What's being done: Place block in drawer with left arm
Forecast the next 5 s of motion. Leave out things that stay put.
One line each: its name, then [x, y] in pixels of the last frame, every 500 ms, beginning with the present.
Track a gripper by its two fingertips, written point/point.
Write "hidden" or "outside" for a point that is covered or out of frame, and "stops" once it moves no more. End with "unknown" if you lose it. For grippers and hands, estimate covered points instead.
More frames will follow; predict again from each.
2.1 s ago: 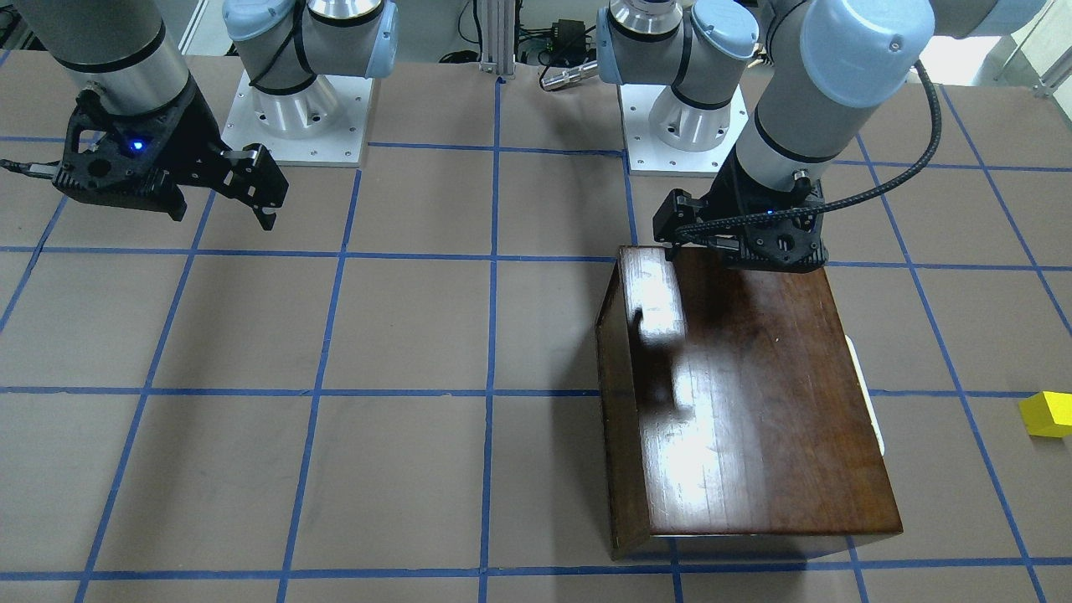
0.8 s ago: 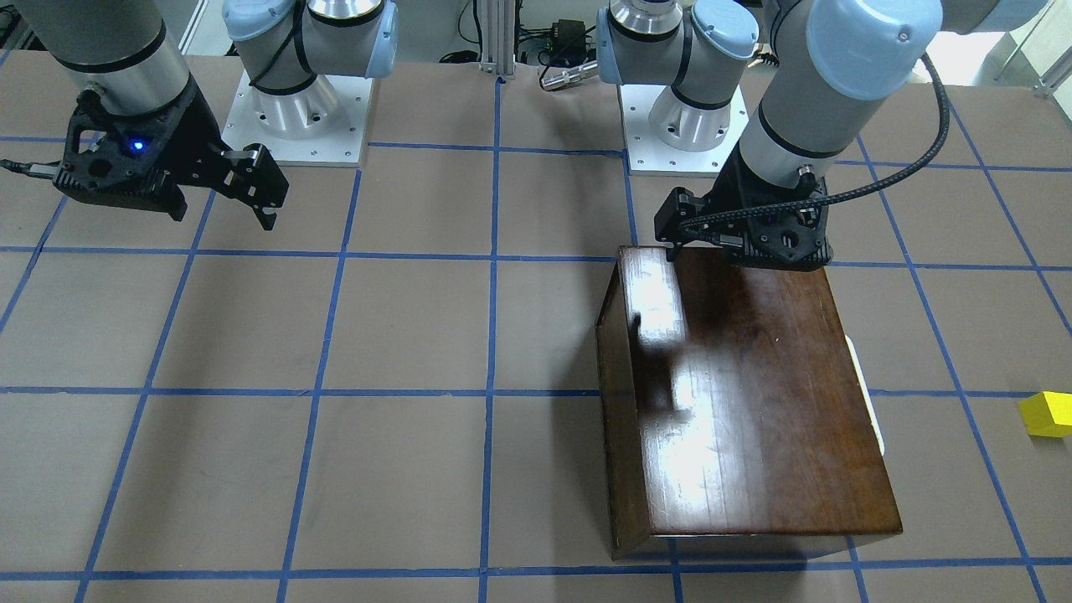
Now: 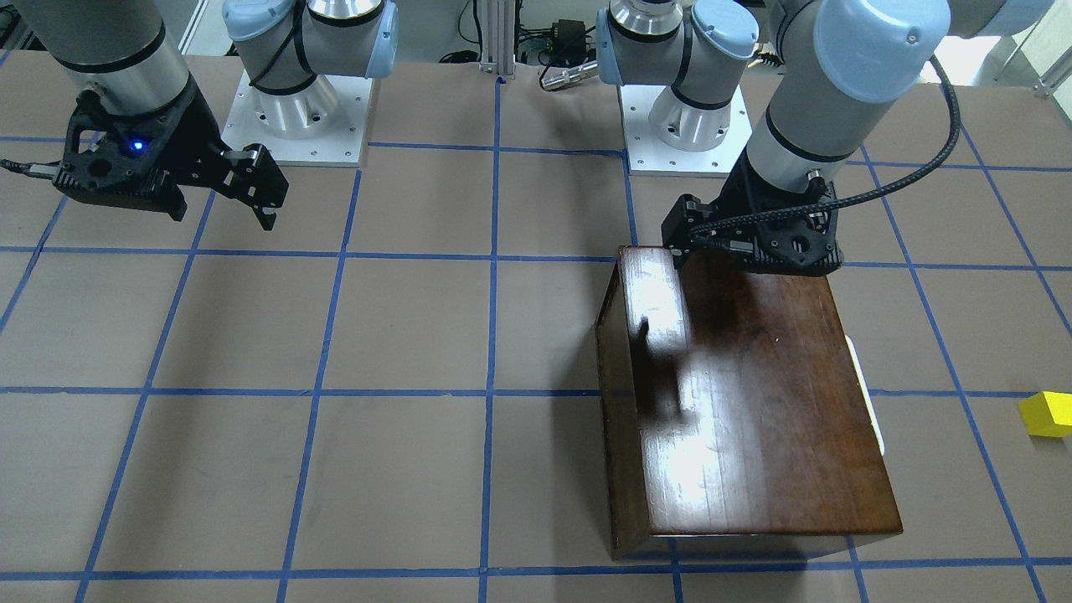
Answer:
robot's left gripper: [752, 267]/[678, 263] [781, 277]/[706, 276] [851, 289]/[777, 289] [934, 296]/[866, 298] [970, 320]/[914, 320] [969, 364]/[917, 357] [936, 387]/[887, 376] [906, 396]/[858, 382] [897, 401]/[849, 385] [893, 404]/[847, 388] [901, 408]/[853, 392]

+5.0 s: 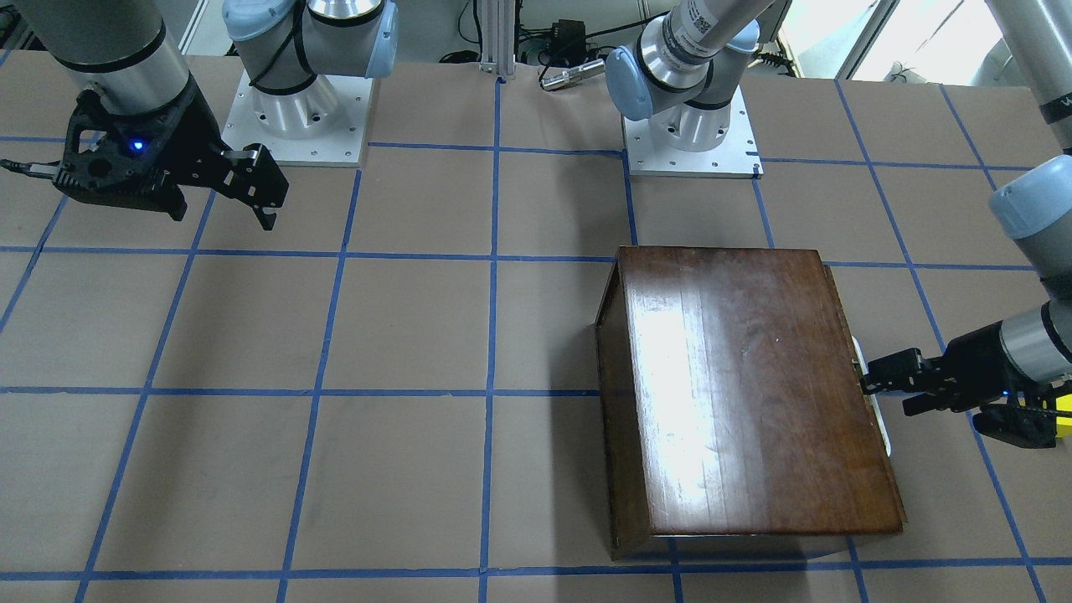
wooden drawer with white handle: [767, 399] [775, 399] [783, 399] [792, 399] [800, 399] [807, 399] [814, 399] [821, 399] [828, 399] [837, 399] [844, 399]
robot's left gripper: [901, 408]/[853, 392] [908, 413]/[858, 395] [920, 415]/[869, 396] [935, 421]/[882, 402] [947, 426]/[892, 406] [953, 430]/[898, 409] [967, 434]/[910, 413] [973, 436]/[915, 414] [987, 440]/[928, 417] [996, 442]/[935, 419] [1005, 443]/[944, 419]

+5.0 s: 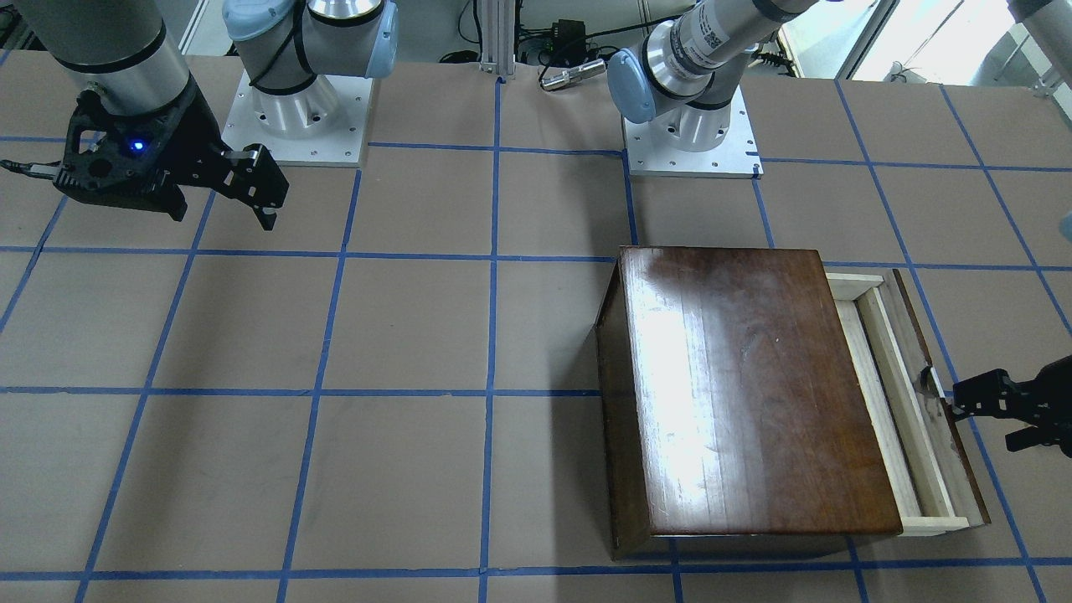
yellow block: hidden hidden [1049, 414] [1049, 414] [1049, 414] [1049, 414] [1049, 414] hidden hidden hidden [1049, 369]
robot's left gripper: [1004, 443]/[944, 419] [1015, 445]/[954, 421] [1023, 447]/[961, 422] outside/[1011, 423] outside/[1042, 407] outside/[1043, 408] outside/[1035, 410] [1069, 418]/[1034, 414] outside/[1055, 411] outside outside/[1037, 368]

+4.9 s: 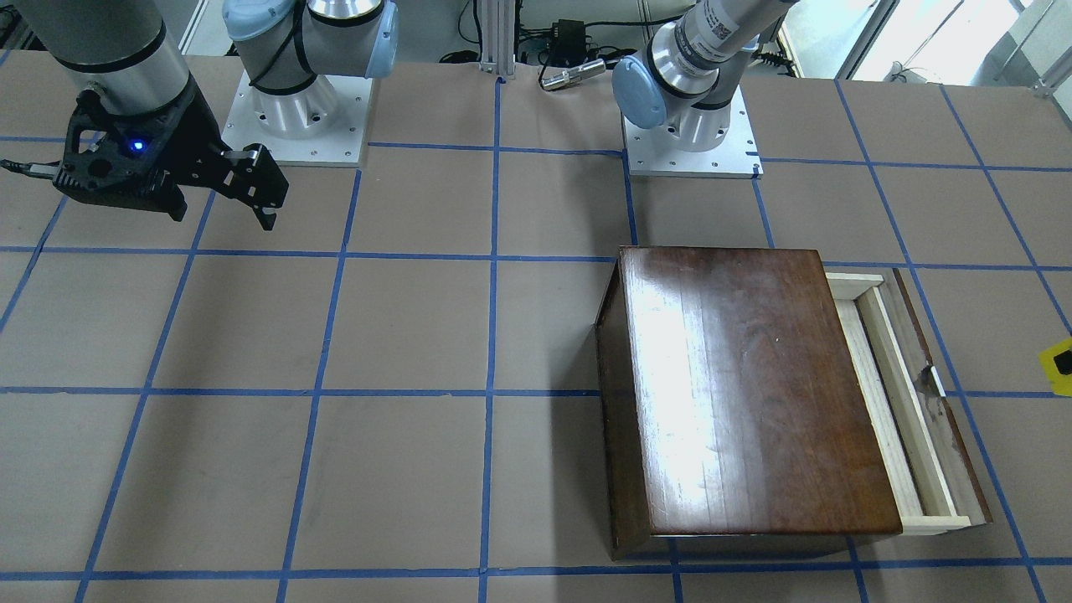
yellow block: [1067, 367] [1005, 373] [944, 379] [908, 386] [901, 393] [898, 395] [880, 385] stops
robot's left gripper: outside/[1063, 369] [998, 381]/[961, 374] [948, 383]/[913, 376] [913, 393]/[881, 387] [904, 399]/[873, 393] [902, 400]/[870, 394] [927, 399]/[872, 388] [950, 387]/[891, 377] [962, 369]/[896, 361] [949, 340]/[875, 340] [893, 317]/[815, 320]

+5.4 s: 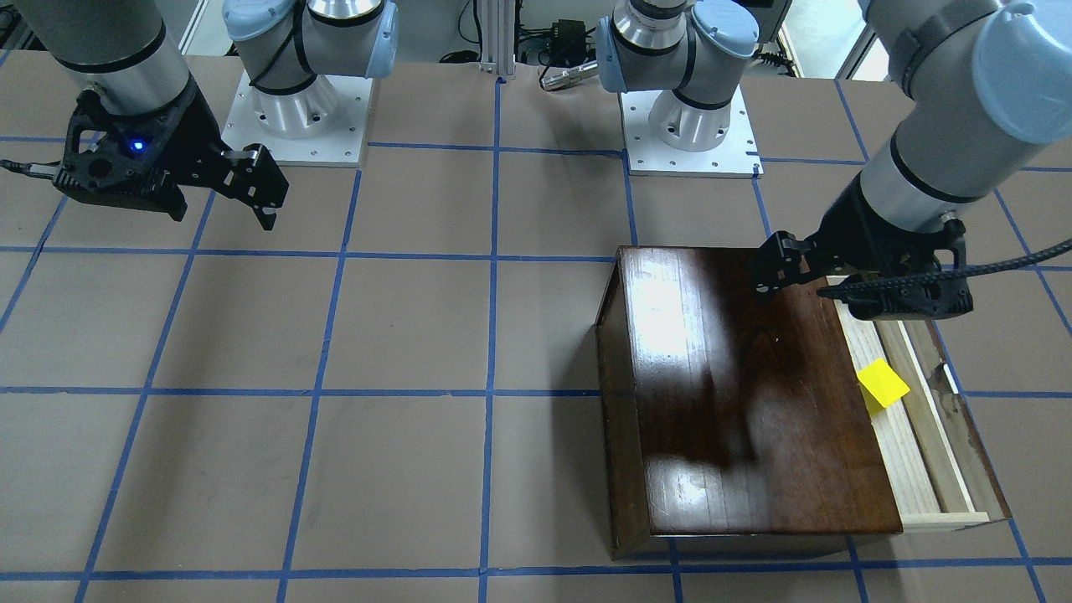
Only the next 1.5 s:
robot's left gripper: [836, 296]/[758, 297] [783, 272]/[704, 269] [763, 261]/[684, 255] [762, 260]/[684, 254]

